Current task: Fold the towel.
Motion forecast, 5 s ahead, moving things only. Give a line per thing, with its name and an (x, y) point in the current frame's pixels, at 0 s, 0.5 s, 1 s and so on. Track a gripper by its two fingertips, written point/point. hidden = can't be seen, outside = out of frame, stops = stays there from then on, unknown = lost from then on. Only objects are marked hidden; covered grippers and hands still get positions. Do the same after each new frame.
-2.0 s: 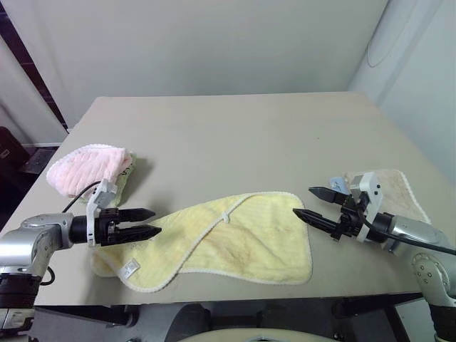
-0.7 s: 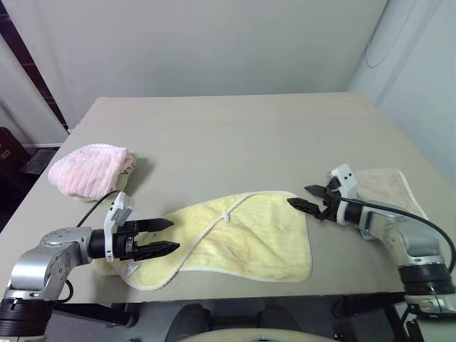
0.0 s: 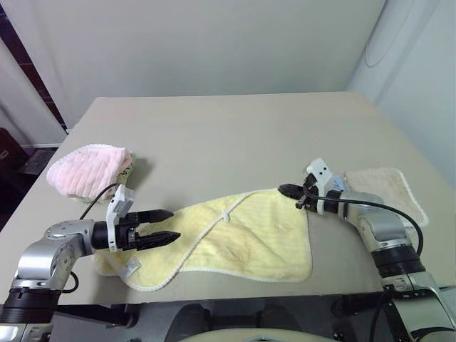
yellow towel: (219, 240) (225, 227) (242, 182) (243, 181) (246, 182) (248, 184) (250, 182) (250, 185) (246, 168) (245, 120) (237, 147)
left gripper: (175, 214)/(181, 234) (180, 207)/(187, 227) (205, 202)/(213, 227) (210, 221)/(217, 246) (207, 222)/(209, 250) (213, 225)/(212, 255) (212, 228)/(212, 243) (205, 211)/(206, 216) (188, 154)/(190, 157) (165, 84)/(167, 87) (159, 119)/(162, 121)
right gripper: (280, 186)/(278, 189) (287, 160)/(285, 162) (291, 104)/(289, 107) (291, 111)/(289, 114) (294, 115)/(292, 118) (297, 122)/(295, 125) (300, 124)/(298, 126) (302, 127)/(300, 130) (311, 115)/(309, 118) (330, 79)/(328, 81) (322, 137)/(319, 140)

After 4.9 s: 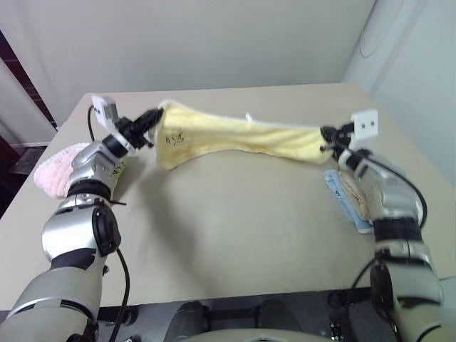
yellow towel: (237, 138) (238, 183) (239, 196) (238, 212) (240, 217) (238, 213) (233, 209) stops
left gripper: (161, 108)/(164, 110) (153, 161)/(156, 163) (154, 172)/(157, 176) (145, 203)/(148, 207) (151, 200)/(154, 204) (151, 193)/(154, 196) (145, 192)/(148, 195) (143, 190)/(147, 192) (140, 183)/(149, 188) (138, 188)/(143, 200) (149, 195)/(153, 211)
right gripper: (323, 127)/(320, 130) (319, 178)/(316, 181) (316, 194)/(313, 198) (324, 219)/(321, 222) (323, 213)/(321, 216) (315, 190)/(312, 194) (303, 184)/(301, 187) (296, 180)/(293, 182) (304, 170)/(287, 179) (306, 176)/(306, 185) (310, 196)/(314, 209)

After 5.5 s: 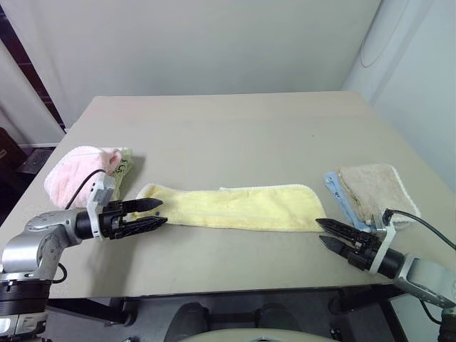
yellow towel: (231, 207) (226, 206) (221, 205) (251, 203) (263, 202) (239, 207) (229, 209) (229, 209) (229, 209) (227, 210) (225, 211)
left gripper: (163, 202)/(168, 219) (182, 189)/(188, 205) (163, 195)/(168, 208) (150, 219)/(157, 233) (143, 216)/(148, 230) (157, 209)/(162, 226) (176, 198)/(184, 212) (193, 183)/(198, 196) (236, 191)/(240, 199) (252, 210)/(254, 214) (243, 202)/(245, 210)
right gripper: (315, 219)/(318, 236) (304, 209)/(310, 229) (300, 206)/(304, 215) (331, 202)/(335, 209) (344, 194)/(348, 200) (285, 206)/(289, 211) (249, 219)/(253, 223) (263, 202)/(254, 214) (270, 182)/(262, 189) (264, 194)/(262, 197) (266, 192)/(264, 194)

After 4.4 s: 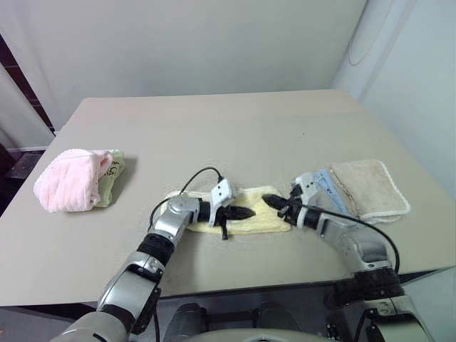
yellow towel: (227, 210) (226, 211) (221, 211) (220, 211) (220, 211) (220, 211) (215, 210) (211, 212) (215, 214) (216, 213) (226, 209)
left gripper: (254, 212)/(256, 214) (245, 204)/(247, 211) (189, 197)/(195, 208) (158, 213)/(164, 217) (158, 228)/(164, 225) (161, 231)/(168, 223) (155, 224)/(162, 212) (145, 229)/(152, 215) (158, 233)/(163, 226) (159, 231)/(165, 226) (181, 211)/(186, 208)
right gripper: (264, 194)/(261, 197) (266, 192)/(264, 195) (258, 186)/(256, 188) (251, 184)/(249, 186) (251, 185)/(248, 187) (253, 186)/(251, 188) (257, 187)/(255, 189) (256, 188)/(254, 190) (255, 187)/(253, 189) (256, 187)/(253, 189) (265, 185)/(263, 187)

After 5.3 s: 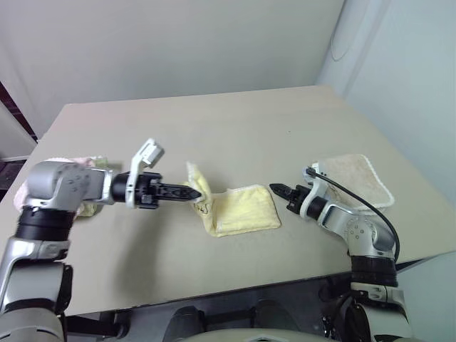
yellow towel: (234, 207) (242, 209) (250, 211) (250, 210) (248, 208) (248, 207) (252, 207) (253, 207) (253, 207) (249, 207) (244, 207)
left gripper: (197, 197)/(202, 194) (243, 212)/(247, 210) (270, 221)/(274, 220) (260, 208)/(263, 209) (245, 192)/(248, 195) (234, 180)/(236, 184) (237, 188)/(239, 190) (244, 207)/(246, 209) (231, 197)/(235, 211) (222, 192)/(228, 214) (222, 193)/(232, 215)
right gripper: (271, 184)/(269, 185) (300, 188)/(298, 190) (309, 192)/(306, 193) (303, 182)/(301, 184) (297, 171)/(295, 173) (282, 165)/(279, 167) (243, 181)/(240, 184) (256, 201)/(253, 203) (268, 186)/(269, 191) (268, 190)/(273, 195) (255, 211)/(261, 214)

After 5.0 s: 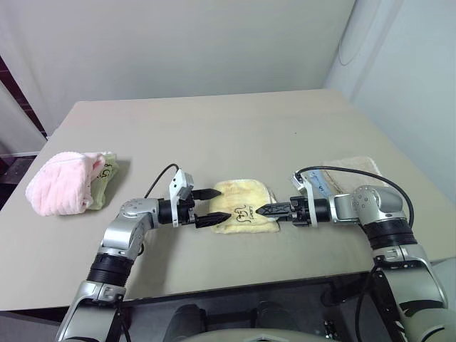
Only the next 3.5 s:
yellow towel: (244, 207) (242, 207) (315, 131) (344, 141) (354, 162) (361, 170) stops
left gripper: (222, 193)/(232, 215) (212, 192)/(222, 214) (216, 195)/(224, 218) (219, 197)/(228, 219) (222, 198)/(231, 220) (222, 199)/(230, 220) (210, 192)/(218, 214) (194, 186)/(202, 207)
right gripper: (255, 211)/(261, 214) (255, 215)/(261, 217) (318, 139)/(321, 146) (343, 149)/(344, 156) (348, 172)/(348, 179) (357, 181)/(360, 197) (348, 187)/(342, 207) (312, 169)/(291, 190)

